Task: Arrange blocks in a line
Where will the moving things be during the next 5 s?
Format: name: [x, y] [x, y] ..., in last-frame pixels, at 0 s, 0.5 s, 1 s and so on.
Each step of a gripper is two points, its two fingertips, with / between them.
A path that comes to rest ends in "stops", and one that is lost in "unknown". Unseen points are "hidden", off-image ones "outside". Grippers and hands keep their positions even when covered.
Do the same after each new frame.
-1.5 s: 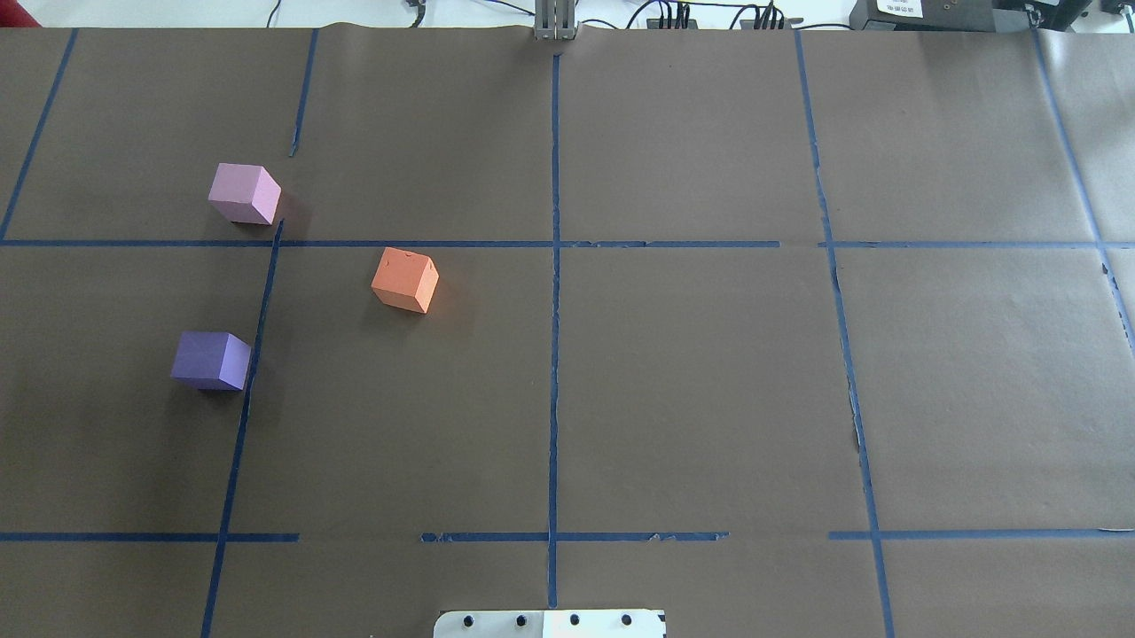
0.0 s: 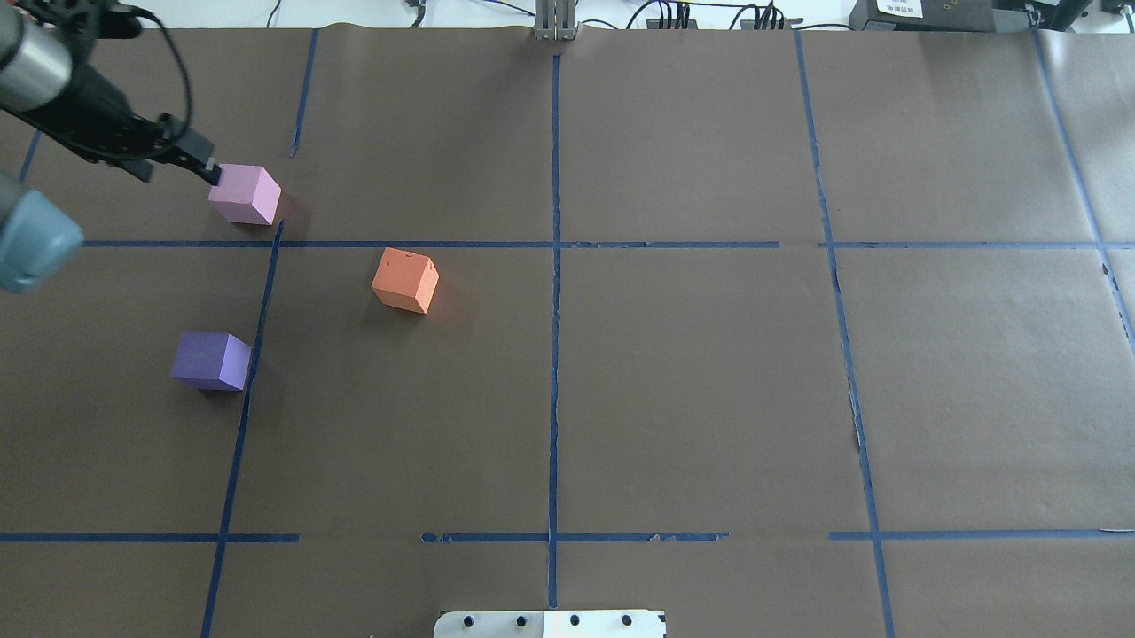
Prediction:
orange block: [404, 280] [404, 280] [404, 280] [404, 280] [404, 280] [315, 260] [242, 246] [220, 252] [222, 267] stops
robot's left gripper: [151, 177]/[215, 182] [319, 236]/[382, 243] [361, 258]/[423, 266] [371, 275]/[431, 284] [378, 281]/[428, 290] [337, 261]/[375, 264] [207, 255]/[247, 254] [195, 261]/[235, 260] [182, 261]/[244, 260] [146, 226]/[213, 222] outside

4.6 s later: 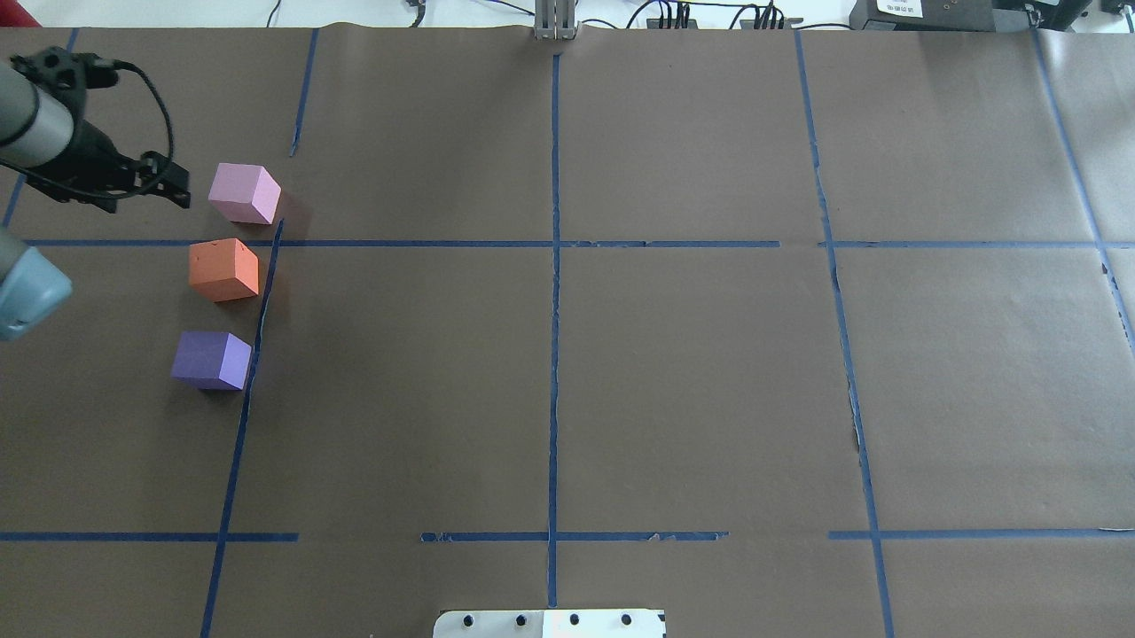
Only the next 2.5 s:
robot's left gripper: [116, 208]/[184, 205] outside outside outside outside outside

